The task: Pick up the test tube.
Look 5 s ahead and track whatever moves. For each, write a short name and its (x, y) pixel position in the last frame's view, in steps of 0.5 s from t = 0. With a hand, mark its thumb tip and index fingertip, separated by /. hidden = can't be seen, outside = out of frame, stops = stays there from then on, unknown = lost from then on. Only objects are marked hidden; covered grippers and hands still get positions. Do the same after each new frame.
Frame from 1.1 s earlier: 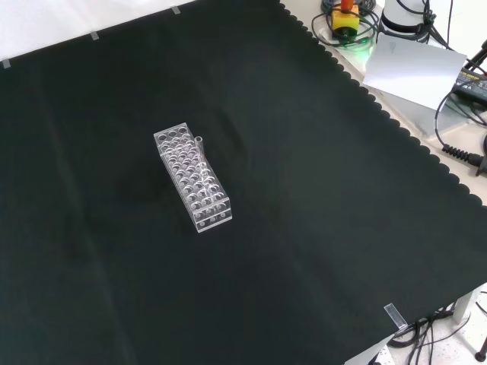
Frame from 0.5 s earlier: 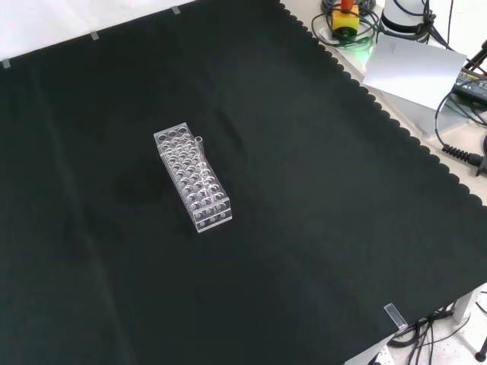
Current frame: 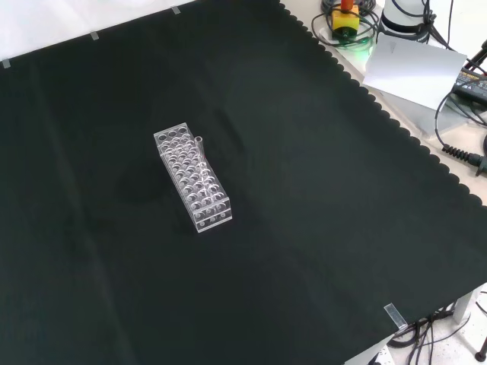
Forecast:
five-fingered robot hand: outside (237, 10)/(180, 2) (222, 33)/(165, 29) (212, 64)/(159, 67) (213, 91)/(164, 98) (215, 119)/(169, 130) (226, 130)/(181, 146) (230, 134)/(187, 150) (227, 138)/(187, 153) (223, 142)/(186, 154) (218, 145)/(185, 154)

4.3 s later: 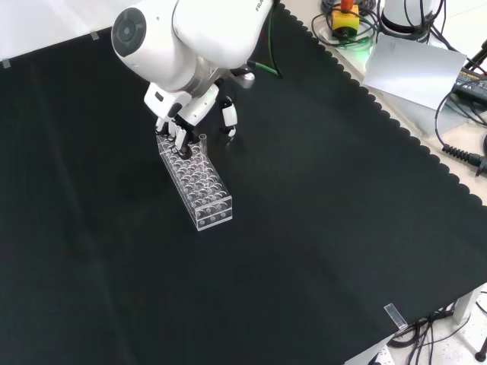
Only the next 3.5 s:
clear test tube: (205, 160) (203, 161) (202, 162) (201, 162) (202, 161) (199, 155) (193, 138) (187, 115)
five-fingered robot hand: (224, 141)/(186, 154) (220, 144)/(185, 154) (215, 147)/(185, 154) (212, 150)/(187, 155) (212, 151)/(194, 154) (207, 147)/(188, 147) (201, 133)/(182, 131) (195, 109)/(179, 102)

